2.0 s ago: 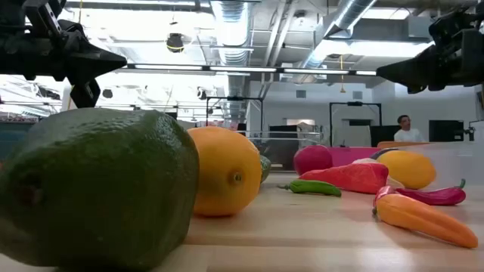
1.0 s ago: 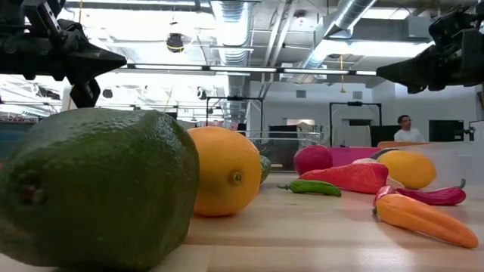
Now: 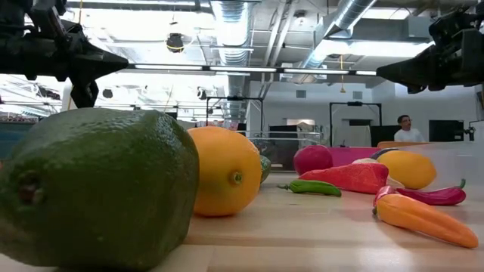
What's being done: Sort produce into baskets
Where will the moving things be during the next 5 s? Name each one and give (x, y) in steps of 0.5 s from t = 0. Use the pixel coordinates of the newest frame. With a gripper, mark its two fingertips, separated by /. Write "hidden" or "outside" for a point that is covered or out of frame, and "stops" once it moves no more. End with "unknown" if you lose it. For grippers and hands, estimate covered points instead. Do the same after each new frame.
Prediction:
robot's left gripper: (128, 66)/(128, 66) (129, 67)/(129, 67) (130, 53)/(127, 44) (144, 47)/(138, 31) (181, 25)/(181, 8) (210, 32)/(209, 17) (217, 42)/(218, 16) (198, 34)/outside (162, 106)/(130, 84) (150, 133)/(115, 121) (140, 171)/(103, 179)

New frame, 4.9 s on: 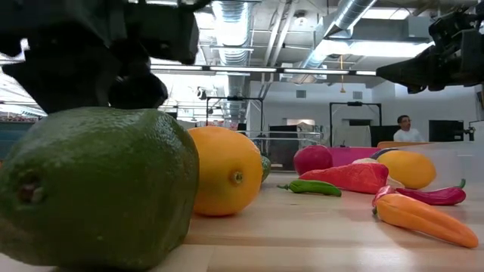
yellow lemon: hidden hidden (163, 118) (196, 86) (197, 112) hidden hidden hidden hidden hidden hidden
robot's left gripper: (141, 166)/(102, 172) (131, 180)/(109, 187) (162, 131)/(149, 130) (197, 93)/(195, 96) (197, 116)/(196, 117) (205, 110)/(203, 108) (217, 63)/(205, 50) (233, 55)/(196, 40) (231, 121)/(154, 127) (243, 150)/(162, 164) (232, 173)/(173, 187)

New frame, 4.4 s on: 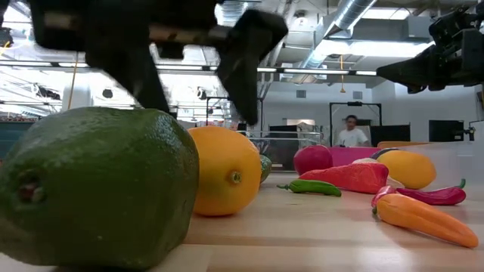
orange citrus fruit: (216, 172) (216, 167) (214, 158) (202, 126) (193, 100) hidden hidden hidden hidden hidden hidden
robot's left gripper: (248, 128)/(172, 139) (238, 171)/(171, 188) (230, 139)/(188, 143) (205, 85)/(193, 83) (189, 108)/(187, 104) (187, 108)/(184, 107) (188, 105)/(184, 102) (180, 69)/(182, 61) (169, 65)/(171, 53) (172, 70)/(173, 60) (178, 70)/(180, 59)
robot's right gripper: (377, 74)/(377, 75) (377, 74)/(377, 75) (377, 74)/(377, 75) (377, 74)/(377, 75) (377, 74)/(377, 75) (377, 74)/(377, 75) (377, 74)/(377, 75) (377, 71)/(377, 72) (379, 63)/(374, 71) (380, 36)/(373, 60) (358, 37)/(357, 54)

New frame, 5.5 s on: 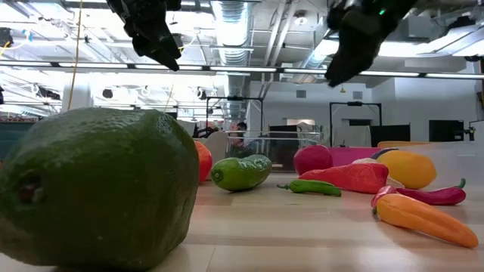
dark red round fruit: (313, 162) (313, 162) (313, 162) (309, 163) (311, 163) (306, 139) (291, 100) (297, 117) (296, 143) (294, 160) (297, 161)
robot's left gripper: (178, 70)/(179, 59) (178, 70)/(179, 59) (178, 70)/(179, 59) (178, 70)/(179, 59) (178, 70)/(179, 59) (178, 70)/(179, 59) (178, 70)/(179, 59) (178, 70)/(179, 59) (183, 66)/(183, 55) (204, 48)/(198, 37) (208, 52)/(203, 41)
robot's right gripper: (324, 81)/(329, 89) (323, 138)/(325, 138) (314, 147)/(315, 147) (307, 162)/(309, 162) (308, 160)/(310, 160) (301, 115)/(304, 120) (287, 92)/(295, 95) (291, 104)/(301, 106) stops

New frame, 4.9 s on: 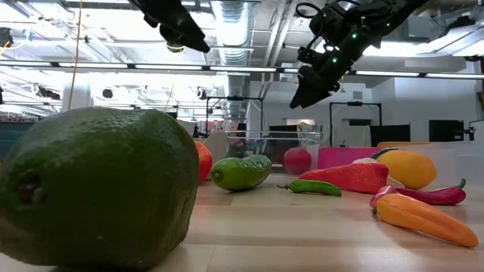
orange-red pomegranate: (189, 162) (189, 162) (189, 162) (189, 162) (189, 162) (189, 162) (189, 162) (189, 162) (189, 162) (188, 162) (234, 110)
robot's left gripper: (208, 51)/(204, 40) (210, 50)/(200, 36) (208, 39)/(193, 15) (222, 19)/outside (232, 71)/(196, 70) (213, 129)/(167, 138) (211, 138)/(170, 145) (206, 153)/(163, 160) (205, 162)/(168, 169) (202, 163)/(173, 168) (253, 113)/(234, 107)
robot's right gripper: (290, 107)/(302, 107) (290, 107)/(302, 107) (290, 107)/(302, 107) (290, 107)/(302, 107) (289, 105)/(300, 106) (286, 103)/(296, 104) (283, 101)/(293, 102) (283, 101)/(292, 102) (287, 83)/(295, 86) (309, 49)/(316, 58) (314, 45)/(320, 54)

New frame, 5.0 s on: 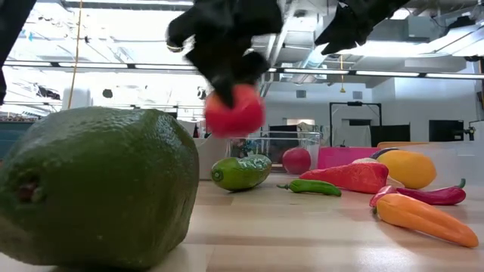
orange-red pomegranate: (234, 110) (243, 104) (252, 98) (260, 121) (264, 159) stops
robot's left gripper: (253, 113)/(234, 107) (277, 84)/(277, 83) (261, 92)/(265, 90) (257, 93)/(263, 93) (255, 94)/(261, 95) stops
robot's right gripper: (314, 45)/(320, 54) (319, 51)/(324, 59) (325, 42)/(326, 56) (364, 54)/(360, 73) (437, 38)/(413, 75) outside/(480, 97) outside outside outside outside outside

